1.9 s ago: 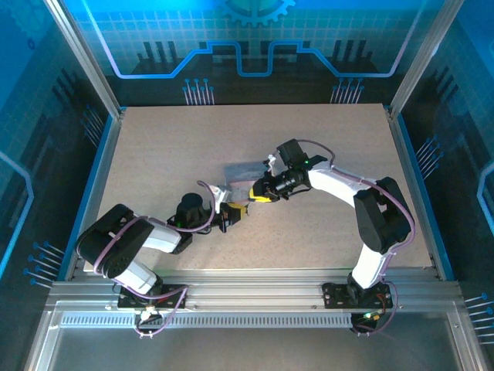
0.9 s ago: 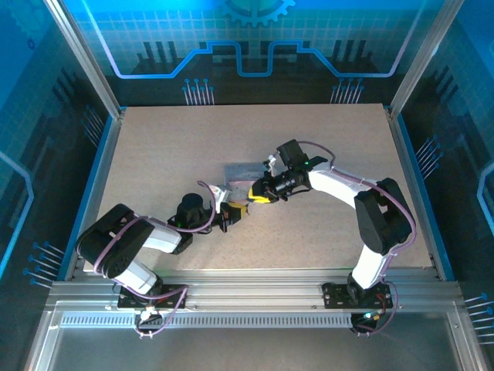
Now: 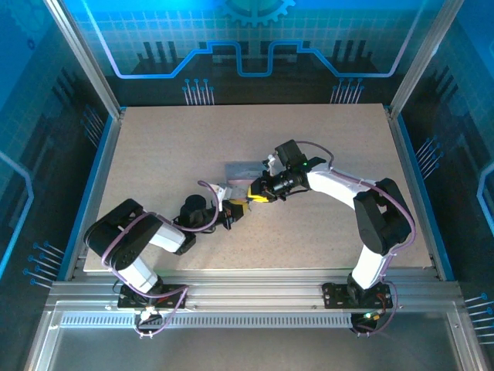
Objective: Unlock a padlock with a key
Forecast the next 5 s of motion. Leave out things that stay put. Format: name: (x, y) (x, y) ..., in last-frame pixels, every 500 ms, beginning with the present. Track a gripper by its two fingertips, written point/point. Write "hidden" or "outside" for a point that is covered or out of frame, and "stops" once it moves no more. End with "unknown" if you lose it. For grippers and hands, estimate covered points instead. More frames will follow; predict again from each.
small teal padlock: (250, 199) (249, 206) (249, 211) (248, 214) (247, 215) (246, 215) (244, 214) stops
small metal keys on ring: (249, 205) (249, 213) (249, 218) (249, 221) (248, 222) (247, 223) (245, 221) stops
robot's left gripper: (247, 204)/(247, 204) (248, 213)/(248, 213) (248, 220)/(248, 220) (247, 221)/(247, 221) (247, 222)/(247, 222) (244, 222)/(246, 223) (239, 220)/(245, 222) (241, 219)/(244, 220) stops
robot's right gripper: (251, 196)/(253, 198) (250, 204)/(253, 205) (245, 209)/(255, 213) (245, 210)/(256, 213) (243, 209)/(250, 211) (245, 209)/(248, 210) stops

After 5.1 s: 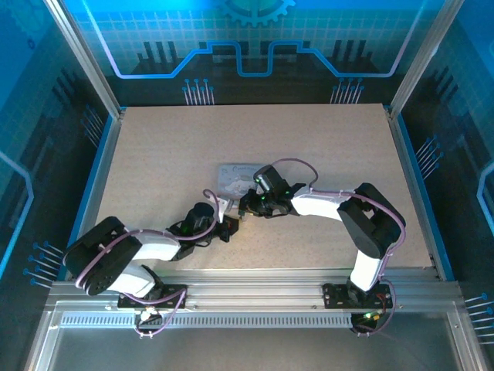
robot's left gripper: (239, 220)/(239, 220) (232, 217)/(238, 220) (231, 211)/(238, 214) (234, 217)/(239, 218) (238, 215)/(241, 215) (239, 215)/(240, 215) (239, 216)/(239, 216) (240, 218)/(240, 218) (245, 218)/(245, 218) (242, 223)/(242, 223) (237, 226)/(237, 226)
robot's right gripper: (243, 208)/(245, 209) (242, 208)/(244, 210) (241, 207)/(244, 209) (241, 207)/(243, 208) (241, 207)/(244, 208) (241, 206)/(243, 208) (242, 206)/(244, 208) (243, 208)/(246, 210) (248, 208)/(250, 210) (245, 209)/(254, 215) (249, 207)/(260, 214)

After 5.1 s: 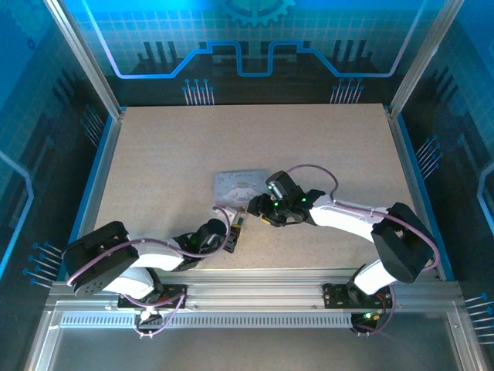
small teal padlock: (241, 220) (243, 220) (242, 220) (240, 220) (240, 222) (240, 222) (240, 222) (241, 222) (243, 222) (251, 223) (260, 219)
small metal keys on ring: (238, 226) (240, 227) (239, 227) (238, 227) (237, 229) (237, 229) (237, 229) (237, 229) (240, 231) (248, 234) (259, 232)
robot's left gripper: (238, 226)/(238, 226) (241, 227)/(241, 227) (241, 226)/(241, 226) (241, 226)/(241, 226) (239, 227)/(239, 227) (239, 228)/(239, 228) (239, 228)/(239, 228) (239, 229)/(239, 229) (234, 224)/(244, 230) (219, 222)/(230, 227) (215, 226)/(226, 229)
robot's right gripper: (252, 210)/(263, 217) (253, 216)/(262, 220) (246, 223)/(258, 227) (240, 221)/(250, 225) (243, 224)/(243, 224) (242, 224)/(246, 225) (240, 223)/(249, 227) (243, 224)/(243, 224) (246, 225)/(246, 225) (254, 225)/(254, 225) (265, 223)/(265, 223)

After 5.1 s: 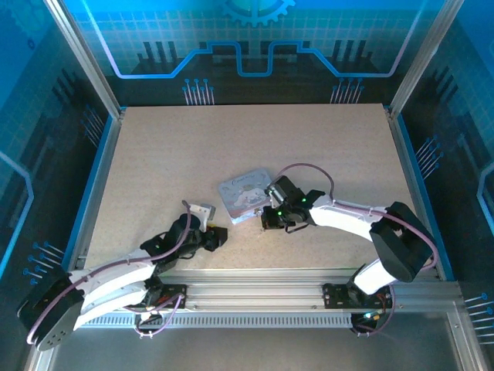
light blue cartoon tin box: (247, 196) (247, 194) (248, 193) (247, 190) (245, 186) stops
small teal padlock: (262, 219) (262, 216) (262, 214) (261, 212) (258, 207) (258, 205) (258, 205) (259, 204) (260, 203) (262, 202) (274, 200)
small metal keys on ring: (262, 231) (261, 229) (260, 227) (260, 224) (257, 218) (255, 215) (255, 213) (255, 212) (256, 213) (258, 213) (270, 210)
robot's left gripper: (216, 226)/(226, 229) (217, 227)/(226, 230) (217, 228)/(226, 230) (213, 221)/(224, 223) (211, 220)/(222, 222) stops
robot's right gripper: (266, 222)/(266, 222) (267, 221)/(267, 221) (265, 218)/(265, 218) (264, 215)/(264, 215) (261, 210)/(261, 210) (260, 209)/(260, 209) (261, 209)/(261, 209) (261, 207)/(261, 207) (263, 206)/(263, 206) (265, 205)/(265, 205) (273, 205)/(273, 205)

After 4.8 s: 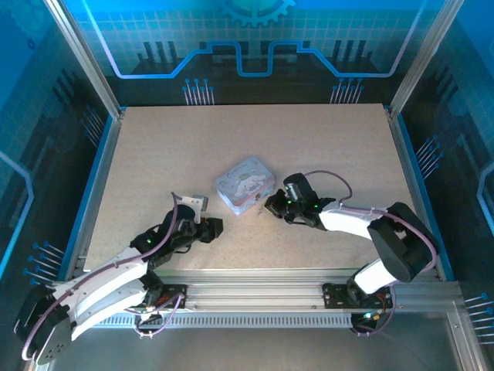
small teal padlock: (265, 202) (288, 197) (306, 208) (299, 226) (284, 232) (268, 228) (262, 225) stops
small metal keys on ring: (260, 212) (284, 206) (303, 219) (298, 237) (284, 244) (269, 239) (262, 235) stops
robot's left gripper: (209, 219)/(220, 221) (210, 216)/(222, 218) (229, 221)/(241, 225) (249, 235)/(261, 240) (248, 235)/(260, 239) (237, 239)/(250, 243) (231, 240)/(245, 244) (223, 236)/(240, 241) (198, 191)/(227, 197) (173, 160)/(200, 162) (167, 162)/(194, 166)
robot's right gripper: (268, 205)/(268, 205) (291, 201)/(291, 201) (313, 212)/(313, 212) (306, 234)/(306, 234) (289, 243)/(289, 243) (268, 228)/(268, 228) (264, 226)/(265, 226) (265, 223)/(279, 224) (295, 187)/(323, 188) (336, 184)/(366, 190) (341, 189)/(369, 195)

